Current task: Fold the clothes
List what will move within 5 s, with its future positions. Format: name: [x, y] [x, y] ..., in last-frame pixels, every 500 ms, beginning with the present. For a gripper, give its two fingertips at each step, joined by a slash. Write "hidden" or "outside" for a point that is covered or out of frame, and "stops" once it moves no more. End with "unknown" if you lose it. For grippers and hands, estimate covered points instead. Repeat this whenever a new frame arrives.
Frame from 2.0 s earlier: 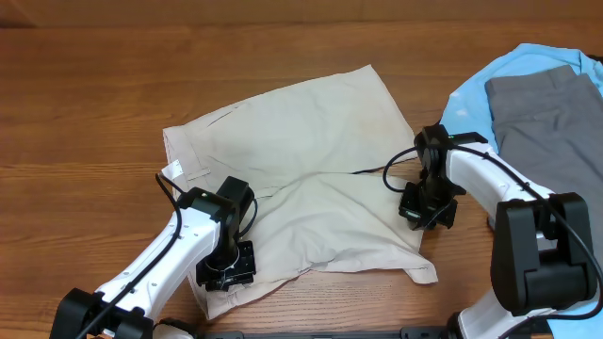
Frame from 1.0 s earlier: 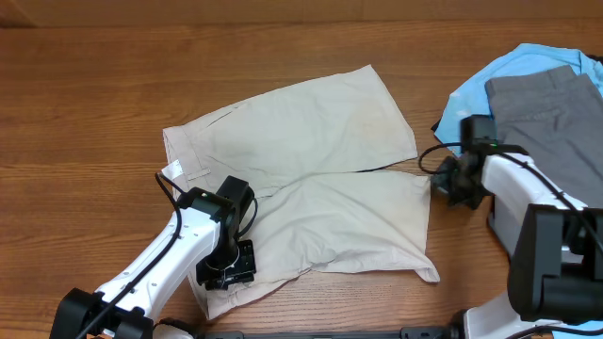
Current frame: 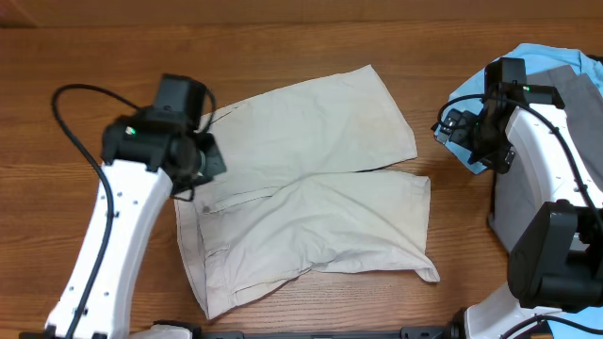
beige shorts: [298, 188] [301, 182] [303, 176] [306, 169] [306, 162] [306, 156] stops
robot's left gripper: [202, 173]/[202, 173] [207, 184]/[207, 184] [213, 195]/[213, 195] [220, 139]/[220, 139] [221, 115]/[229, 113] [208, 149]/[233, 144] [192, 178]/[231, 169] [169, 161]/[209, 141] [162, 162]/[200, 140] stops
robot's right gripper: [443, 141]/[484, 162] [443, 139]/[484, 160] [443, 139]/[484, 160] [443, 139]/[484, 160] [443, 139]/[484, 160] [443, 139]/[484, 160] [443, 139]/[484, 160] [430, 129]/[468, 153] [435, 180]/[435, 180] [413, 180]/[427, 191] [411, 173]/[423, 184]

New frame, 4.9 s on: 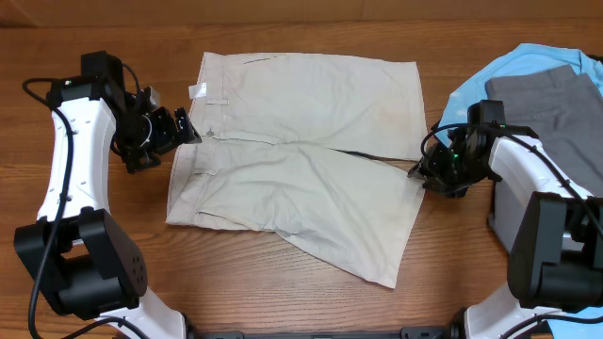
robot's left gripper: [162, 162]/[200, 140] [162, 162]/[200, 139] [162, 162]/[200, 139] [162, 162]/[200, 139] [162, 162]/[200, 139] [162, 162]/[200, 139] [174, 179]/[211, 157] [127, 205]/[180, 185] [166, 213]/[197, 201] [185, 211]/[210, 202] [199, 205]/[214, 200]
robot's right gripper: [410, 174]/[424, 185] [410, 180]/[418, 187] [422, 172]/[422, 172] [431, 156]/[437, 160] [435, 123]/[474, 150] stops

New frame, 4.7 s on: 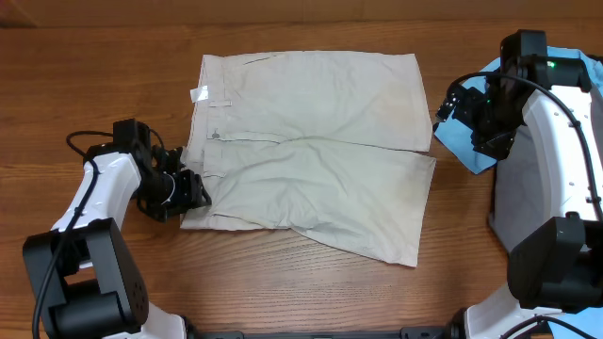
robot's left gripper: [194, 208]/[210, 202] [199, 206]/[215, 200] [197, 211]/[214, 206] [205, 211]/[205, 211] [193, 218]/[193, 218] [187, 222]/[188, 222] [184, 226]/[194, 221] [170, 201]/[206, 180] [234, 190]/[239, 189] [227, 212]/[231, 211] [227, 218]/[232, 216]
robot's right gripper: [435, 121]/[474, 148] [435, 121]/[474, 148] [435, 121]/[474, 148] [435, 121]/[474, 148] [435, 121]/[474, 148] [435, 121]/[474, 148] [437, 117]/[476, 143] [452, 160]/[452, 160] [402, 209]/[402, 209] [397, 230]/[397, 230] [429, 258]/[429, 258]

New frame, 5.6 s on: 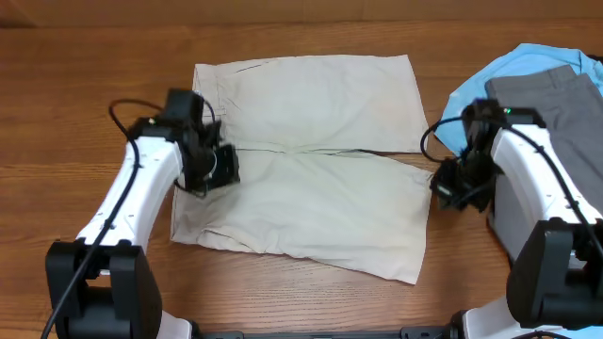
robot's left gripper: [235, 178]/[238, 177] [219, 180]/[220, 180] [215, 197]/[215, 197] [216, 149]/[217, 149] [218, 145]/[218, 145] [211, 153]/[212, 153] [195, 191]/[204, 189] [183, 205]/[231, 191] [187, 208]/[234, 193] stops
robot's right gripper: [439, 206]/[439, 206] [413, 180]/[414, 180] [419, 181]/[420, 181] [421, 145]/[422, 145] [412, 140]/[412, 140] [420, 155]/[420, 155] [449, 212]/[451, 214] [421, 246]/[437, 260] [404, 257]/[419, 271] [400, 261]/[418, 280] [396, 257]/[412, 278]

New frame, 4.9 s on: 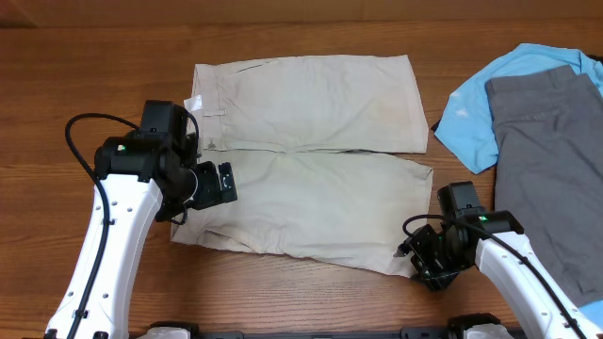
robot's left gripper: [187, 208]/[234, 193] [187, 208]/[234, 193] [187, 208]/[234, 193] [187, 208]/[234, 193] [187, 208]/[234, 193] [187, 208]/[234, 193] [187, 208]/[234, 193] [186, 199]/[233, 184] [193, 238]/[226, 223] [200, 249]/[228, 225] [194, 247]/[218, 223]
robot's right gripper: [396, 257]/[412, 278] [395, 260]/[409, 281] [398, 265]/[414, 289] [397, 262]/[415, 287] [400, 271]/[407, 281] stops

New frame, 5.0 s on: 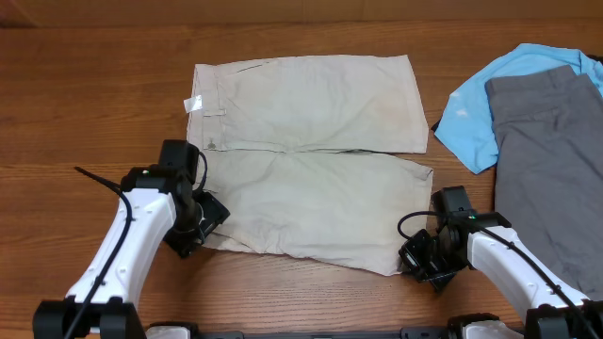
beige shorts: [307, 161] [307, 161] [307, 161] [306, 168] [303, 166] [300, 144] [303, 131] [300, 126] stops
robot's left gripper: [194, 247]/[218, 223] [191, 252]/[209, 232] [203, 247]/[203, 246] [202, 260]/[202, 260] [197, 260]/[197, 260] [188, 210]/[188, 210] [178, 157]/[178, 157] [176, 133]/[177, 133] [183, 108]/[183, 108] [191, 107]/[191, 107] [194, 102]/[195, 101]
robot's right gripper: [402, 273]/[402, 273] [402, 273]/[402, 273] [402, 273]/[403, 273] [414, 270]/[414, 270] [432, 241]/[432, 241] [436, 162]/[436, 162] [419, 107]/[419, 107] [413, 86]/[413, 86] [399, 65]/[399, 65] [392, 69]/[392, 69] [389, 65]/[390, 65]

